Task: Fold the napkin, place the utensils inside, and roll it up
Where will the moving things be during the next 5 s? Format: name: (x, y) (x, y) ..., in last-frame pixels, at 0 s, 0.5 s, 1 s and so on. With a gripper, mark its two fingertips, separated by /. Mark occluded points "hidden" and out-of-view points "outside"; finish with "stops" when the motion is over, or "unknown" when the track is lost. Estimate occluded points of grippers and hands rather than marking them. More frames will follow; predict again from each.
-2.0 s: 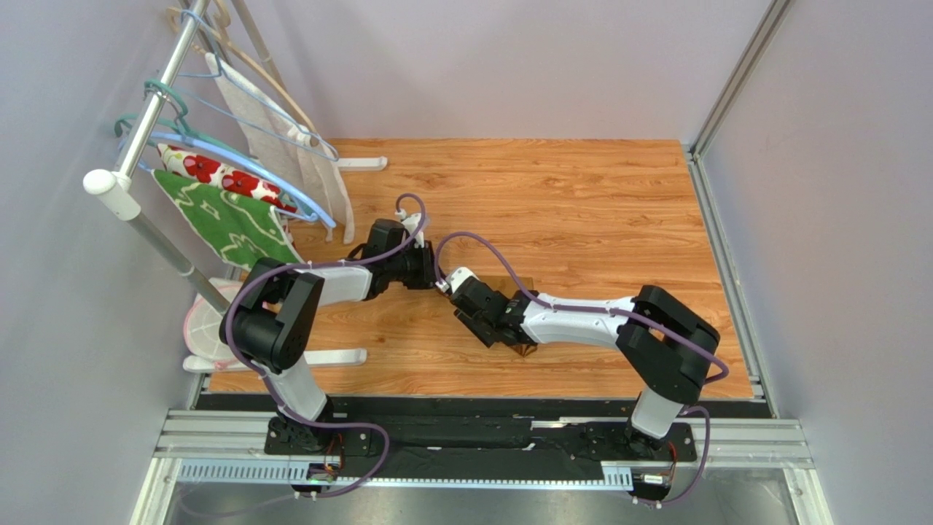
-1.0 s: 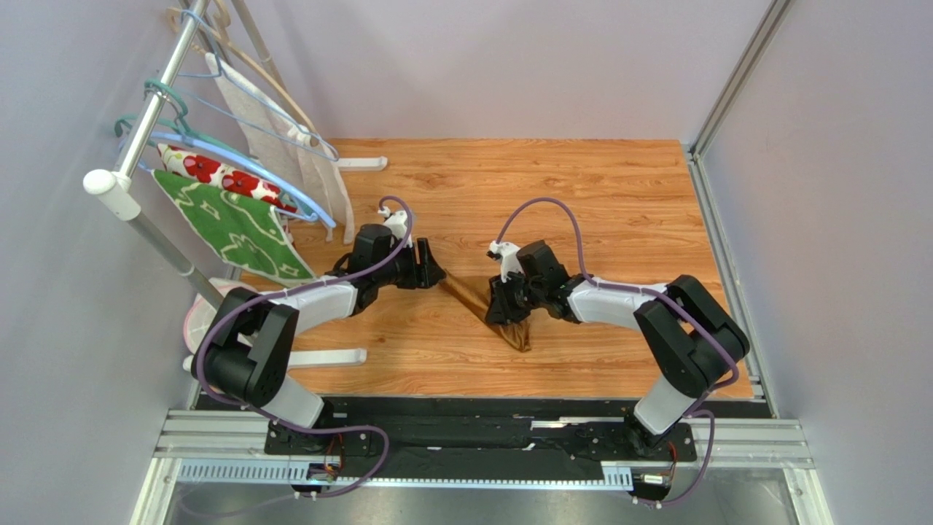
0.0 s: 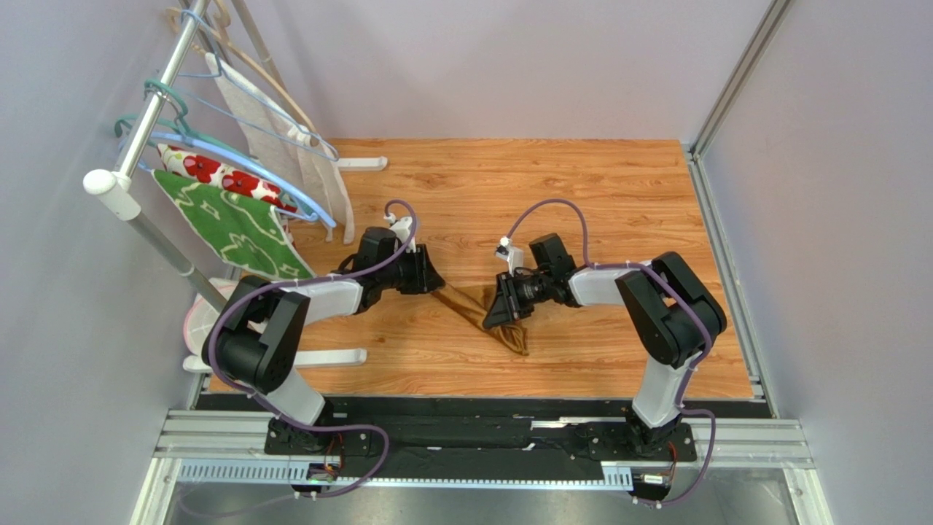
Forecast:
robot's right gripper: (484, 325)/(486, 324) (489, 324)/(502, 320) (470, 330)/(485, 314) (482, 328)/(492, 317) (482, 332)/(492, 321) (480, 323)/(484, 321) (482, 325)/(484, 325) (488, 327)/(490, 328) (488, 326)/(491, 326) (484, 314)/(502, 306) (474, 334)/(487, 318)

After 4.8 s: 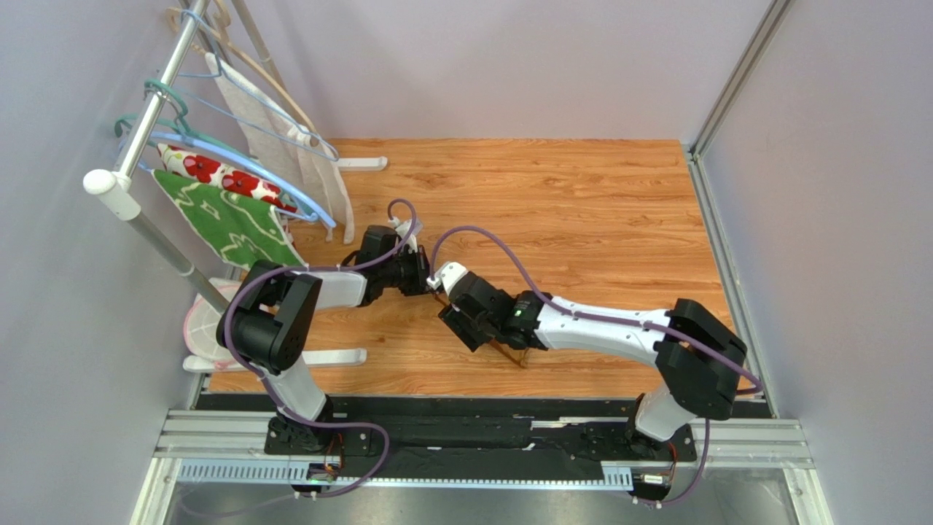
robot's left gripper: (446, 287)/(446, 287) (446, 288)/(446, 288) (437, 287)/(452, 285) (426, 277)/(446, 276) (429, 285)/(445, 284) (445, 289)/(447, 289) (447, 287)/(447, 287) (447, 287)/(447, 287) (447, 288)/(447, 288) (436, 285)/(453, 283) (430, 279)/(447, 277)
robot's right gripper: (466, 332)/(482, 315) (479, 336)/(490, 320) (483, 328)/(487, 324) (480, 329)/(483, 327) (479, 331)/(481, 331) (480, 330)/(482, 329) (480, 303)/(498, 294) (464, 333)/(477, 316) (476, 335)/(487, 320) (478, 327)/(482, 323) (470, 331)/(473, 328)

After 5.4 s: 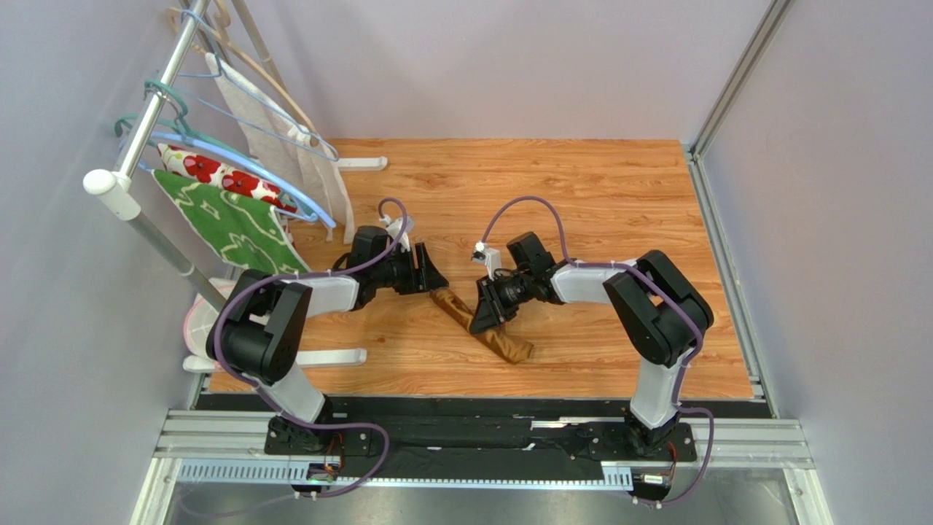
robot's right gripper: (471, 330)/(473, 328) (470, 325)/(484, 317) (454, 333)/(469, 314) (474, 335)/(485, 318) (476, 332)/(479, 328) (475, 330)/(477, 327) (471, 334)/(473, 333) (471, 331)/(477, 330) (460, 310)/(477, 296) (465, 334)/(478, 319) (473, 335)/(479, 328)

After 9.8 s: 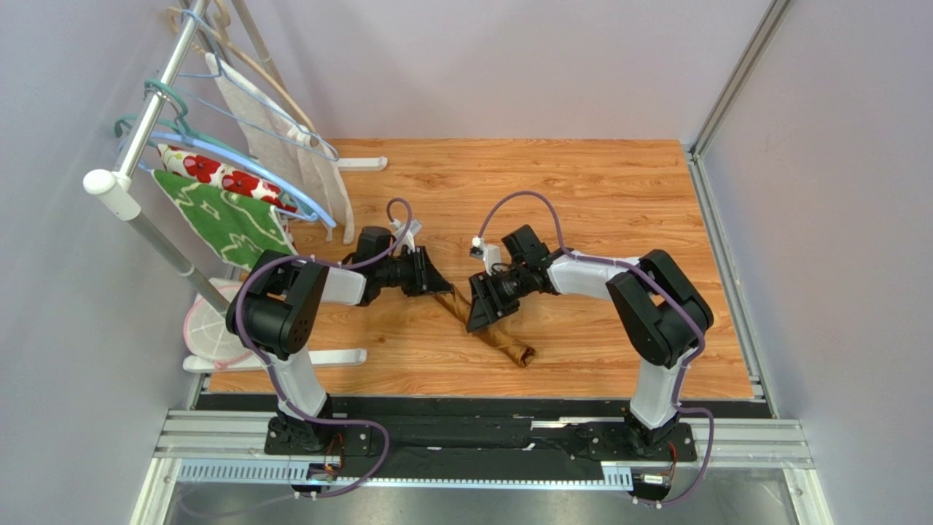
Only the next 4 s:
brown napkin: (484, 325) (485, 324) (487, 324) (487, 324) (490, 311) (523, 287) (546, 262) stops
red and white floral cloth on hanger: (229, 187) (229, 187) (229, 187) (229, 187) (229, 187) (229, 187) (229, 187) (229, 187) (256, 204)
robot's left gripper: (450, 289)/(453, 288) (451, 289)/(453, 288) (451, 289)/(453, 288) (450, 289)/(454, 288) (427, 276)/(445, 273) (417, 275)/(436, 270) (417, 276)/(436, 272) (410, 252)/(436, 253) (349, 266)/(385, 277)
robot's right gripper: (468, 328)/(482, 322) (468, 313)/(488, 293) (477, 332)/(487, 314) (480, 330)/(487, 318) (483, 318)/(488, 312) (521, 278)/(528, 277) (538, 259)/(559, 259) (540, 231)/(571, 230) (587, 262)/(620, 263)

